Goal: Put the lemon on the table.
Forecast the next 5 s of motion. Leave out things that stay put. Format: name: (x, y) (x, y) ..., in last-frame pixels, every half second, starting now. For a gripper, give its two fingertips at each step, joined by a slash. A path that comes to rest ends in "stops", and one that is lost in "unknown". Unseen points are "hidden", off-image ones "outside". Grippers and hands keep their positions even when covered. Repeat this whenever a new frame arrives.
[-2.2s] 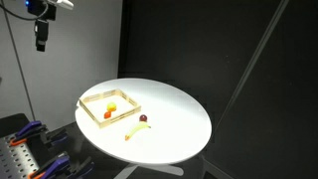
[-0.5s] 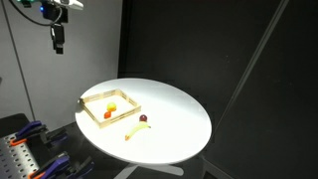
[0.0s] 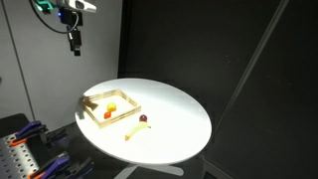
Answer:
gripper: (77, 56)/(73, 52) (95, 61)/(88, 55) (110, 73)/(100, 67) (120, 79)/(108, 75) (118, 83)/(106, 79) (118, 84)/(106, 80) (117, 85)/(105, 81) (116, 88)/(103, 84) (115, 93)/(102, 90) (116, 97)/(103, 94) (118, 99)/(106, 96)

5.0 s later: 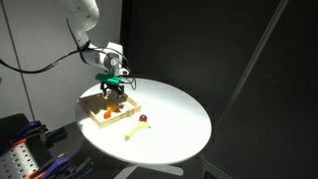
yellow lemon: (111, 107) (111, 107) (111, 107) (112, 107) (113, 107) (114, 105) (116, 100) (122, 97) (131, 97) (136, 100) (138, 103)
gripper: (118, 99)/(106, 96) (119, 102)/(107, 99) (119, 105)/(107, 102) (118, 107)/(106, 104) (117, 107)/(109, 105) (118, 105)/(110, 103) (120, 99)/(112, 97) (126, 96)/(118, 94) (134, 97)/(127, 94) (141, 100)/(134, 96) (140, 105)/(134, 100)

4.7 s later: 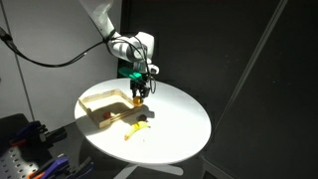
yellow lemon: (138, 101) (140, 105) (146, 110) (153, 117) (154, 126) (149, 133) (147, 133) (146, 133) (146, 133) stops
gripper: (141, 102)/(135, 98) (142, 106)/(136, 102) (149, 111)/(143, 106) (156, 119)/(150, 113) (156, 128)/(150, 121) (152, 136)/(146, 129) (149, 137)/(143, 130) stops

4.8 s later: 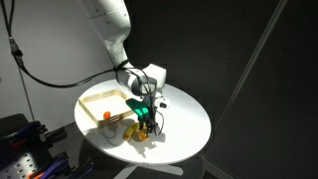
gripper: (147, 137)/(141, 130) (149, 138)/(143, 131) (150, 140)/(144, 134) (152, 142)/(143, 132) (151, 141)/(142, 131) (146, 136)/(137, 127) (140, 130)/(130, 121) (134, 122)/(124, 115) (128, 115)/(117, 108) (122, 110)/(112, 103) (113, 105)/(104, 98)

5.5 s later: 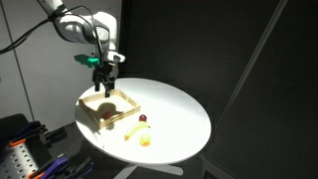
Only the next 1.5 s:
gripper: (107, 98)/(98, 92) (104, 91)/(94, 85) (101, 87)/(91, 80) (100, 86)/(89, 78)

